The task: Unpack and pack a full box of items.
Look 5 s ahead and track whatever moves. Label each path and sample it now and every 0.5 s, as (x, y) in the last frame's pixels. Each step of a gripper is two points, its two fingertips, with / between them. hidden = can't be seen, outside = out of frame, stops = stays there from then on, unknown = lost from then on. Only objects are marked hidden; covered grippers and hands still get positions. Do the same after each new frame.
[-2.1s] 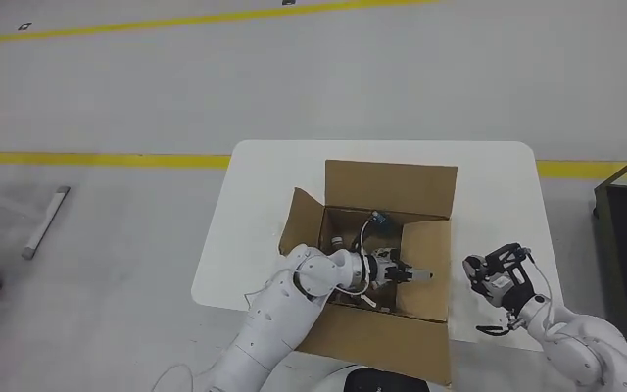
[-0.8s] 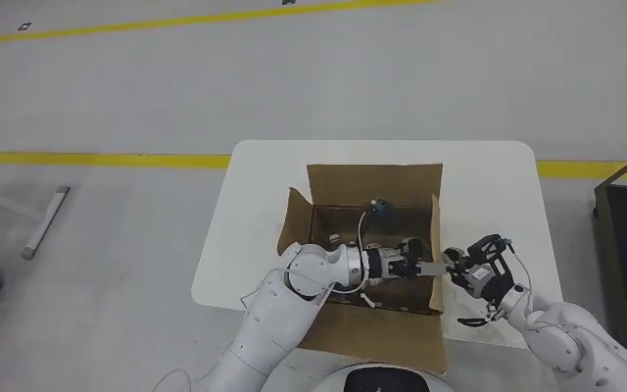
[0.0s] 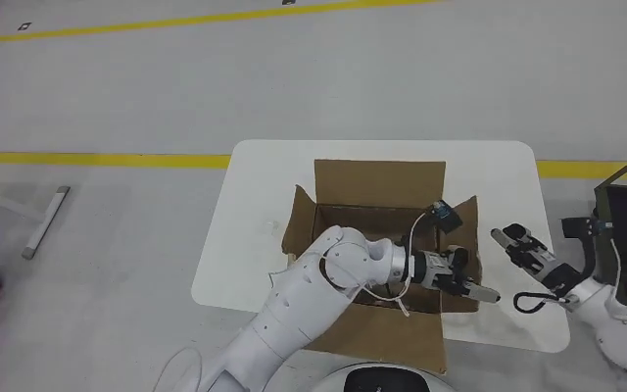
cardboard box: (377, 260) (380, 260) (380, 259) (391, 255) (399, 254) (400, 255) (401, 256) (399, 256) stops
small white spray bottle: hidden hidden (363, 269) (373, 267) (381, 265) stops
robot's left gripper: (464, 259)/(500, 303) (465, 265)/(503, 309) (462, 265)/(500, 307) (409, 235)/(451, 269) (401, 238)/(443, 273) (379, 246)/(429, 269) (357, 249)/(410, 270) (341, 259)/(394, 275) (337, 264)/(390, 276) (334, 260)/(386, 271) (332, 262)/(375, 271)
robot's right gripper: (489, 232)/(505, 231) (505, 228)/(505, 231) (488, 233)/(488, 233) (502, 222)/(502, 222) (512, 218)/(512, 218) (517, 222)/(517, 222) (511, 224)/(511, 224) (507, 225)/(507, 225) stops

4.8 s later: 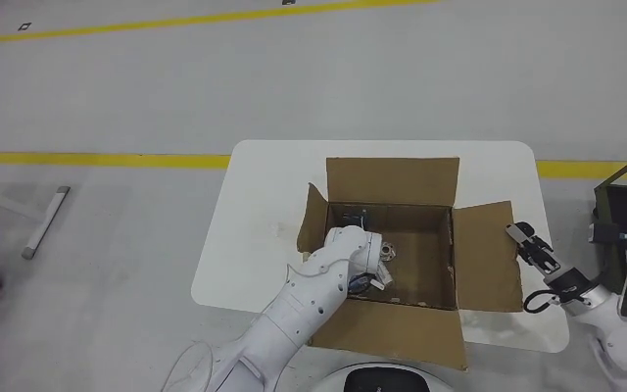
cardboard box: (395, 257) (395, 257) (395, 257) (398, 255) (405, 250) stops
clear plastic drink bottle: (357, 267) (357, 267) (357, 267) (360, 265) (369, 260) (374, 245) (286, 230) (274, 245) (262, 261) (264, 270) (268, 278)
small white spray bottle: (378, 269) (378, 269) (378, 269) (380, 267) (386, 262) stops
robot's left gripper: (329, 262)/(380, 272) (336, 265)/(368, 272) (327, 266)/(374, 274) (341, 269)/(364, 273) (364, 255)/(389, 261) (359, 236)/(387, 245) (272, 233)/(303, 236) (238, 262)/(265, 262) (245, 264)/(272, 265) (253, 267)/(278, 271) (260, 274)/(281, 283)
robot's right gripper: (506, 226)/(506, 227) (506, 226)/(506, 226) (506, 225)/(506, 225) (505, 224)/(505, 224) (515, 212)/(515, 212) (531, 208)/(541, 208) (530, 223)/(548, 210) (479, 233)/(502, 214) (459, 230)/(459, 230) (459, 236)/(459, 235) (450, 247)/(451, 247)

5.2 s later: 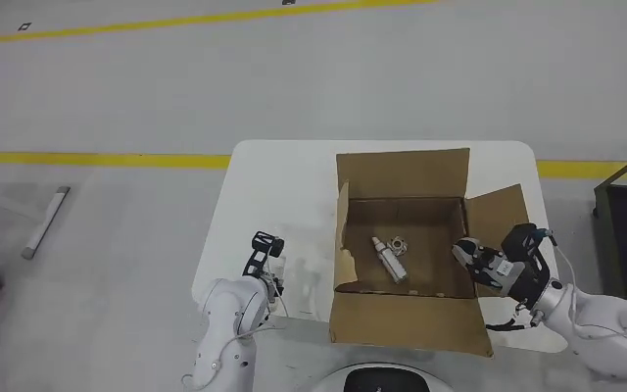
clear plastic drink bottle: (270, 281) (270, 276) (268, 270) stops
robot's left gripper: (260, 274)/(281, 283) (255, 263)/(276, 270) (264, 265)/(284, 273) (254, 257)/(299, 274) (244, 243)/(294, 265) (240, 243)/(290, 262) stops
robot's right gripper: (450, 247)/(451, 247) (444, 246)/(444, 245) (439, 243)/(439, 243) (433, 239)/(436, 236) (419, 240)/(420, 239) (405, 234)/(405, 234) (464, 225)/(465, 225) (414, 233)/(415, 232) (397, 234)/(397, 234) (401, 231)/(402, 231) (390, 243)/(390, 243)

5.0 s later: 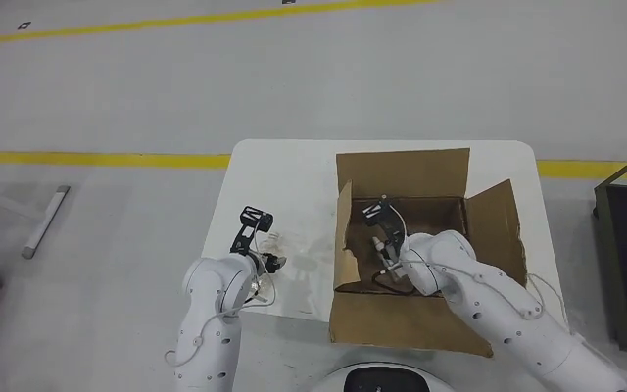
small white spray bottle: (390, 260) (390, 260) (390, 260) (390, 260) (390, 260) (389, 258) (392, 240) (415, 222) (484, 176) (608, 231) (553, 287)
robot's right gripper: (390, 243)/(390, 243) (389, 243)/(389, 243) (385, 260)/(403, 250) (381, 262)/(403, 250) (378, 268)/(401, 255) (381, 265)/(392, 259) (382, 235)/(395, 230) (407, 229)/(421, 225) (469, 176)/(488, 173) (595, 234)/(617, 237) (539, 298)/(556, 298)

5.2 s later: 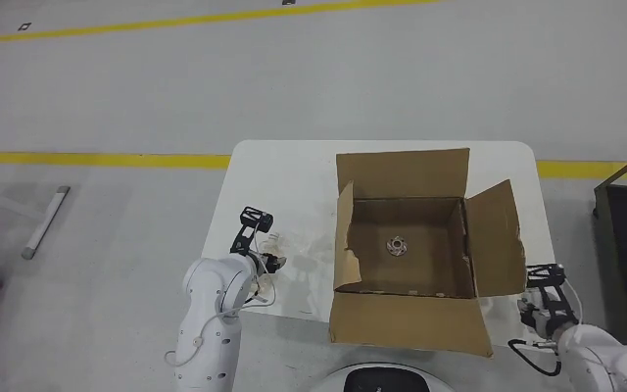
small white spray bottle: (531, 309) (518, 306) (508, 304) (506, 303) (506, 304) (499, 304) (493, 305) hidden hidden hidden hidden
robot's right gripper: (524, 304)/(540, 303) (506, 302)/(522, 301) (503, 301)/(523, 299) (495, 301)/(525, 297) (542, 267)/(568, 267) (571, 180)/(572, 180) (436, 216)/(437, 215) (418, 231)/(418, 230) (417, 233)/(417, 233) (391, 244)/(409, 232) (387, 250)/(405, 237)

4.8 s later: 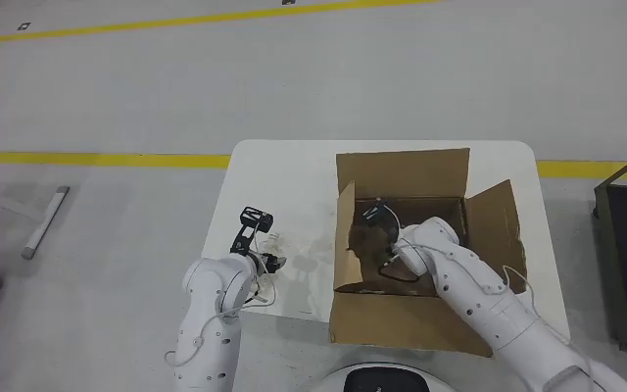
round metal flange: hidden hidden hidden hidden (430, 222) (432, 221) (519, 185) (547, 242) (536, 283) (527, 293) (520, 297)
robot's right gripper: (387, 248)/(405, 235) (387, 249)/(404, 237) (390, 247)/(400, 241) (391, 240)/(397, 236) (416, 215)/(424, 210) (422, 215)/(431, 210) (511, 166)/(524, 163) (551, 240)/(563, 239) (535, 282)/(545, 280) (520, 295)/(528, 293) (509, 298)/(538, 290)

